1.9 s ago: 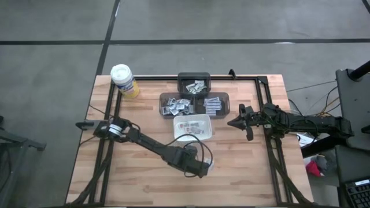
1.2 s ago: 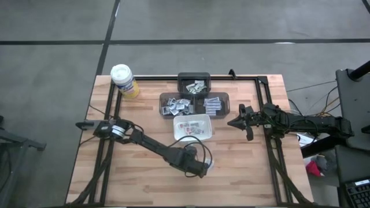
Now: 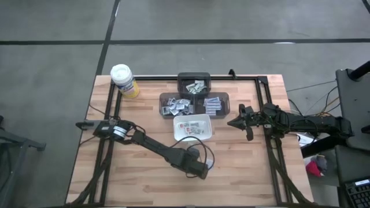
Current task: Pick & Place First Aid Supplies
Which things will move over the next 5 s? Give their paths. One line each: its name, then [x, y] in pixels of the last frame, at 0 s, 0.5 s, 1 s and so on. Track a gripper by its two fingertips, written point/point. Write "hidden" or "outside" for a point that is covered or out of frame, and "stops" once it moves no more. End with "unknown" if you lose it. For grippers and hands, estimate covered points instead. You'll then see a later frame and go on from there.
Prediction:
robot's left gripper: [195, 168]/[195, 168] [212, 167]/[212, 167] [209, 129]/[209, 129] [187, 105]/[187, 105] [179, 94]/[179, 94] [179, 99]/[179, 99] [179, 103]/[179, 103] [181, 102]/[181, 102] [178, 105]/[178, 105] [179, 103]/[179, 104] [177, 95]/[179, 100]

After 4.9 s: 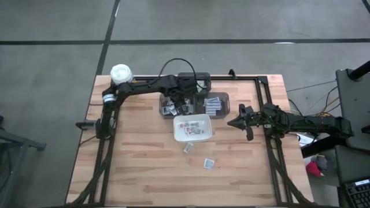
robot's left gripper: [177, 97]/[179, 102] [178, 104]/[181, 109] [186, 130]/[189, 136] [196, 137]/[199, 143] [190, 134]/[193, 140] [171, 127]/[173, 132] [163, 125]/[164, 131] [157, 132]/[156, 138] [152, 133]/[151, 139] stops
robot's right gripper: [227, 124]/[227, 123] [227, 123]/[227, 123] [227, 123]/[227, 123] [227, 123]/[227, 123] [230, 130]/[230, 130] [229, 137]/[229, 137] [218, 157]/[218, 157] [214, 166]/[214, 166] [214, 171]/[215, 170] [208, 166]/[213, 165] [208, 166]/[213, 166]

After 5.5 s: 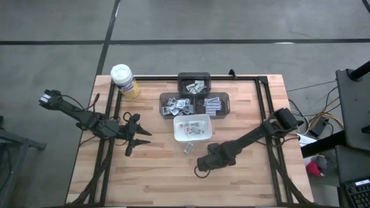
robot's left gripper: [151, 134]/[150, 141] [151, 134]/[150, 141] [151, 134]/[150, 141] [151, 134]/[150, 141] [153, 135]/[152, 141] [161, 138]/[161, 144] [164, 131]/[164, 137] [164, 130]/[164, 135] [165, 126]/[166, 132] [167, 126]/[168, 130] [168, 128]/[168, 128]
robot's right gripper: [210, 167]/[214, 166] [213, 167]/[215, 167] [215, 166]/[215, 166] [208, 165]/[208, 165] [195, 145]/[195, 145] [185, 131]/[185, 131] [175, 130]/[175, 130] stops

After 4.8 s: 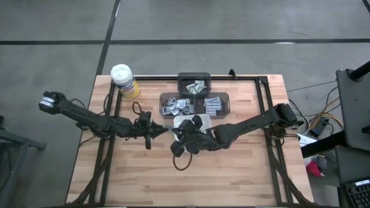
blue and white wipe packet: [169, 129] [169, 129] [169, 130] [169, 131] [169, 120] [172, 109] [180, 104] stops
robot's left gripper: [168, 127]/[168, 128] [168, 128]/[168, 128] [168, 129]/[168, 129] [167, 128]/[167, 128] [167, 120]/[167, 120] [169, 108]/[170, 108] [180, 104]/[180, 104] [176, 101]/[176, 101] [175, 104]/[175, 104] [174, 103]/[175, 104] [169, 95]/[174, 99]
robot's right gripper: [173, 129]/[173, 129] [172, 133]/[172, 133] [171, 136]/[173, 133] [172, 138]/[174, 134] [189, 141]/[191, 137] [204, 137]/[205, 135] [217, 129]/[218, 127] [229, 128]/[229, 126] [237, 128]/[237, 127] stops

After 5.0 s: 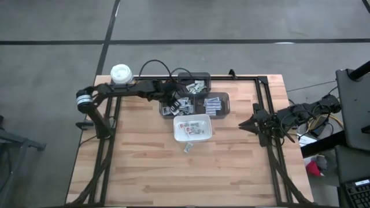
robot's left gripper: [169, 95]/[174, 99] [180, 110]/[184, 114] [181, 138]/[185, 143] [186, 144]/[189, 149] [189, 153]/[194, 156] [187, 156]/[194, 159] [190, 152]/[197, 154] [190, 151]/[196, 153] [190, 150]/[196, 152] [193, 156]/[199, 157] [193, 168]/[199, 170]
robot's right gripper: [239, 128]/[239, 126] [239, 128]/[239, 127] [239, 128]/[239, 126] [243, 139]/[242, 137] [247, 142]/[246, 140] [244, 133]/[243, 132] stops

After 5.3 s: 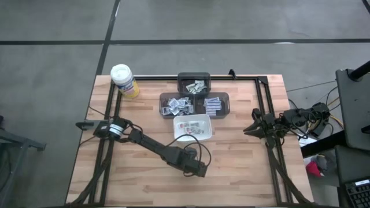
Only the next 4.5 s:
robot's left gripper: [193, 168]/[199, 170] [192, 170]/[198, 172] [198, 173]/[198, 173] [228, 170]/[228, 170] [210, 128]/[210, 128] [194, 116]/[194, 116] [192, 123]/[192, 123] [192, 125]/[192, 125] [192, 128]/[192, 128] [191, 127]/[193, 130]
robot's right gripper: [244, 134]/[243, 132] [244, 134]/[243, 132] [244, 134]/[243, 132] [244, 134]/[243, 132] [244, 134]/[243, 132] [243, 132]/[243, 131] [241, 123]/[241, 121] stops

